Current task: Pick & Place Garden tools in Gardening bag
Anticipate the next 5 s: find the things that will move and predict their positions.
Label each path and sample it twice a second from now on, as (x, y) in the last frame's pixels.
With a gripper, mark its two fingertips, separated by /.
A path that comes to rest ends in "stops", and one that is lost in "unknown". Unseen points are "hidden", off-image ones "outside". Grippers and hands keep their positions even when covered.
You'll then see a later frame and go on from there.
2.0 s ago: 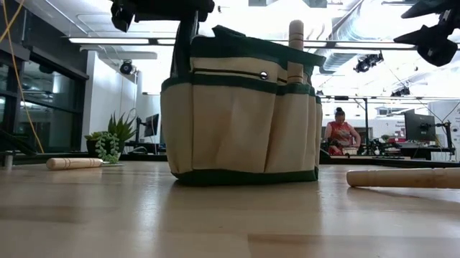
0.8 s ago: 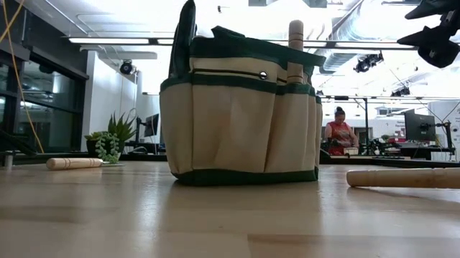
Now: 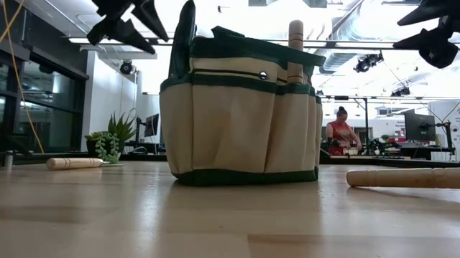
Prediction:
wooden-handled trowel: (83, 164) (83, 164) (83, 164) (83, 164) (83, 164) (86, 164) (108, 133) (159, 67) (203, 25) (236, 5) (242, 2)
robot's left gripper: (157, 52)/(169, 41) (114, 90)/(128, 86) (71, 121)/(87, 121) (58, 148)/(76, 148) (53, 167)/(69, 168) (50, 173)/(57, 174) (67, 149)/(69, 149) (138, 73)/(139, 73) (185, 35)/(185, 36) (218, 22)/(218, 24) (218, 16)/(217, 19)
robot's right gripper: (398, 27)/(394, 47) (384, 40)/(383, 58) (379, 48)/(380, 65) (379, 48)/(380, 65) (378, 49)/(380, 66) (378, 49)/(380, 66) (378, 48)/(380, 66) (372, 26)/(372, 48) (380, 15)/(378, 41) outside/(375, 5) outside

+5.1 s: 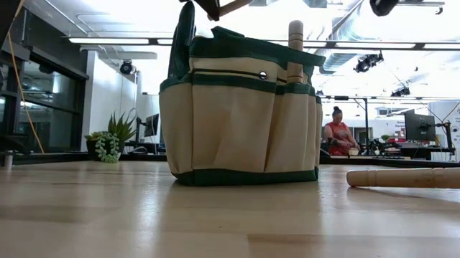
wooden-handled trowel: (242, 2) (241, 6) (236, 14) (231, 18) (231, 17) (231, 21) (230, 21) (235, 19) (239, 16) (243, 14) (246, 23)
dark-handled pruning shears: (180, 64) (178, 68) (174, 75) stops
robot's left gripper: (218, 16)/(217, 19) (216, 17)/(214, 20) (211, 20)/(207, 23) (208, 20)/(204, 23) (208, 20)/(204, 23) (208, 22)/(204, 24) (208, 21)/(204, 24) (211, 21)/(207, 24) (220, 18)/(216, 21) stops
robot's right gripper: outside outside outside outside outside outside outside/(255, 1) outside/(238, 12) (228, 0)/(233, 20) (229, 8)/(232, 20) (234, 19)/(236, 24)

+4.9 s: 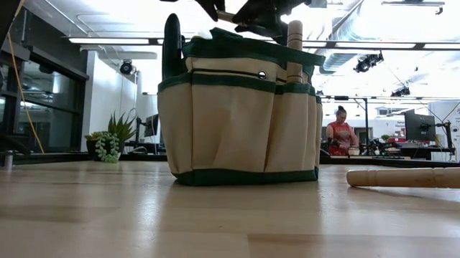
robot's left gripper: (221, 18)/(218, 21) (220, 6)/(210, 17) outside outside outside outside outside outside outside outside outside
robot's right gripper: (234, 19)/(235, 24) (238, 25)/(240, 30) (274, 9)/(275, 13) outside outside outside outside outside outside outside outside

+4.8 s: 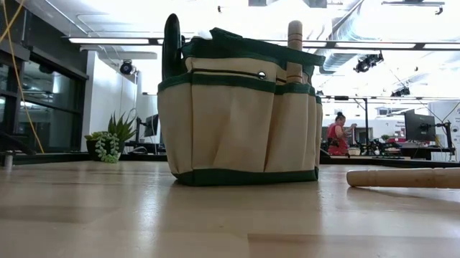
wooden-handled trowel: hidden hidden hidden (258, 4) (253, 27) (246, 46) (236, 59) (226, 73) (235, 76) (235, 68) (235, 68)
dark-handled pruning shears: (174, 75) (174, 75) (174, 75) (174, 75) (172, 76) (170, 77) (167, 80) (164, 83) stops
robot's left gripper: outside outside outside outside outside outside (272, 18)/(277, 14) (259, 29)/(267, 24) (255, 31)/(264, 24) outside (223, 54)/(230, 49)

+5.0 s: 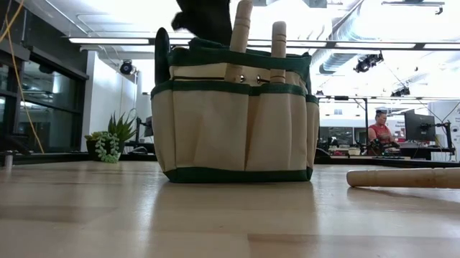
robot's left gripper: (223, 54)/(230, 49) (242, 63)/(242, 59) (256, 64)/(250, 64) (249, 85)/(245, 85) (239, 104)/(235, 105) (251, 131)/(241, 139) (247, 154)/(242, 161) (234, 142)/(233, 142) (234, 82)/(235, 80) (229, 52)/(230, 50) (226, 40)/(228, 37)
robot's right gripper: outside outside outside/(378, 5) outside outside outside outside outside outside outside outside

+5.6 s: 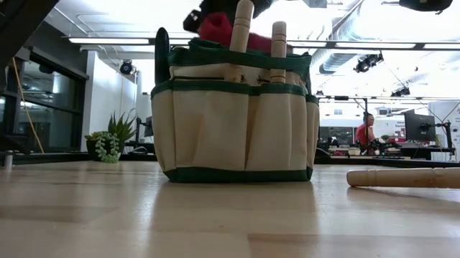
robot's left gripper: (225, 55)/(227, 53) (219, 71)/(223, 68) (214, 74)/(227, 65) (212, 74)/(231, 61) (219, 67)/(235, 58) (229, 66)/(230, 64) (249, 70)/(246, 67) (273, 68)/(259, 66) (275, 88)/(258, 87) (281, 92)/(269, 92) (280, 109)/(275, 109)

